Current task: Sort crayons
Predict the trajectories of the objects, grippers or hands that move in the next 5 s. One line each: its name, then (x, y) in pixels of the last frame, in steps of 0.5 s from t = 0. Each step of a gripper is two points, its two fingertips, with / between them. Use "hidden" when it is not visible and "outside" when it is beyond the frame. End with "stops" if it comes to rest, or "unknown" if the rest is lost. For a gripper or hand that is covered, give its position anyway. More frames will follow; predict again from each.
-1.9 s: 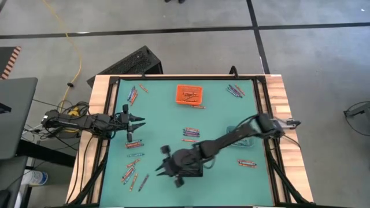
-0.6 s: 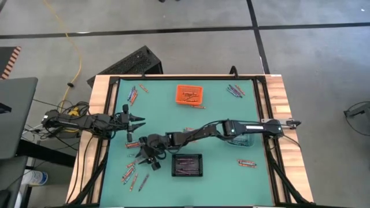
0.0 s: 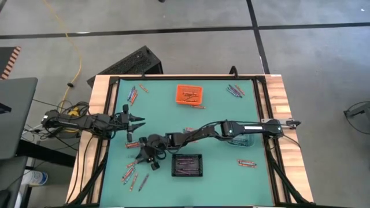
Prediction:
orange crayon: (133, 163) (133, 163) (133, 164) (134, 164) (134, 160) (152, 158) (180, 165) (186, 164) (186, 164) (186, 164) hidden
blue crayon: (136, 155) (137, 155) (137, 157) (136, 158) (136, 153) (136, 146) stops
robot's right gripper: (140, 162)/(138, 157) (143, 160)/(142, 157) (144, 162)/(143, 160) (144, 161)/(143, 159) (143, 158)/(143, 158) (152, 148)/(152, 148) (183, 122)/(183, 122) (198, 118)/(198, 118) (199, 160)/(199, 160) (190, 165)/(190, 165) (185, 165)/(188, 160)

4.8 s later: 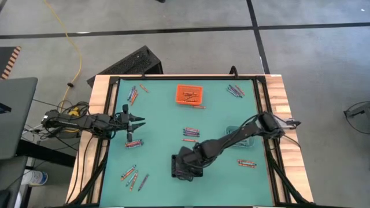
robot's right gripper: (187, 166)/(189, 164) (186, 168)/(189, 162) (185, 167)/(187, 163) (185, 166)/(185, 164) (181, 156)/(181, 156) (182, 104)/(182, 103) (190, 92)/(191, 89) (196, 101)/(198, 98) (203, 141)/(203, 137) (199, 160)/(199, 155) (199, 162)/(198, 157)

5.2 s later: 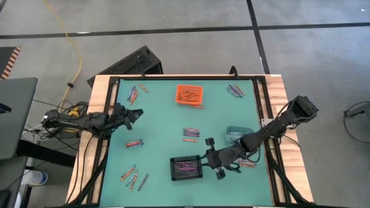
robot's left gripper: (142, 110)/(143, 111) (148, 110)/(149, 111) (145, 122)/(146, 123) (140, 150)/(141, 151) (145, 182)/(146, 183) (149, 180)/(150, 181) (149, 179)/(152, 181) (147, 173)/(150, 175) (147, 174)/(149, 176) (147, 175)/(149, 177) (146, 179)/(149, 181)
robot's right gripper: (200, 165)/(199, 161) (195, 158)/(194, 153) (200, 154)/(199, 149) (201, 158)/(199, 153) stops

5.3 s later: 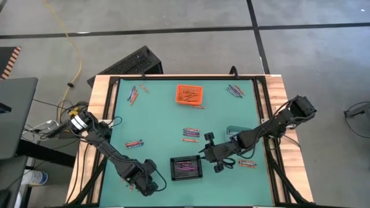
robot's left gripper: (148, 177)/(149, 178) (157, 168)/(157, 169) (179, 159)/(179, 160) (188, 161)/(188, 162) (189, 162)/(189, 164) (187, 156)/(187, 160) (176, 136)/(175, 140) (163, 127)/(163, 131) (162, 124)/(162, 128) (158, 126)/(157, 130) (159, 128)/(159, 132)
robot's right gripper: (200, 158)/(199, 153) (200, 158)/(199, 153) (200, 158)/(199, 153) (202, 157)/(201, 153) (202, 157)/(201, 153) (206, 155)/(204, 151) (211, 140)/(210, 135) (215, 109)/(217, 105) (228, 94)/(230, 91) stops

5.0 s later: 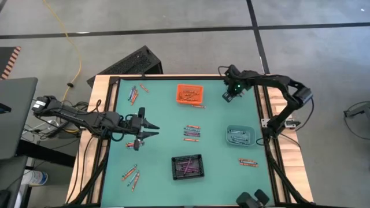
robot's left gripper: (159, 128)/(159, 132) (159, 129)/(159, 132) (159, 129)/(159, 132) (159, 129)/(159, 133) (159, 129)/(159, 133) (159, 129)/(159, 133) (162, 132)/(162, 135) (163, 134)/(162, 138) (163, 133)/(163, 137) (160, 126)/(161, 129) (155, 142)/(155, 145)
robot's right gripper: (230, 94)/(232, 92) (229, 96)/(231, 94) (229, 92)/(231, 90) (229, 94)/(231, 92) (228, 95)/(229, 94) (224, 95)/(225, 95) (221, 109)/(221, 109) (228, 140)/(228, 140) (240, 136)/(240, 136) (241, 138)/(241, 136) (235, 143)/(236, 141)

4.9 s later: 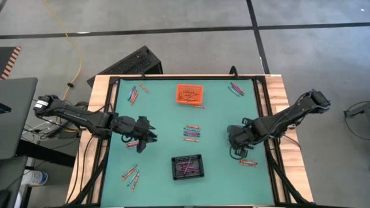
blue crayon: (249, 162) hidden hidden hidden hidden hidden hidden (249, 170) stops
orange crayon: (249, 165) hidden hidden hidden hidden hidden hidden (248, 174) (248, 176) stops
robot's left gripper: (157, 137)/(157, 140) (153, 158)/(153, 160) (165, 157)/(164, 160) stops
robot's right gripper: (238, 141)/(239, 139) (231, 161)/(232, 159) (244, 161)/(244, 158) (238, 158)/(238, 156) (238, 159)/(238, 156) (239, 161)/(239, 159) (239, 160)/(240, 159) (235, 160)/(235, 160) (233, 150)/(233, 150) (229, 133)/(229, 133) (201, 115)/(201, 114)

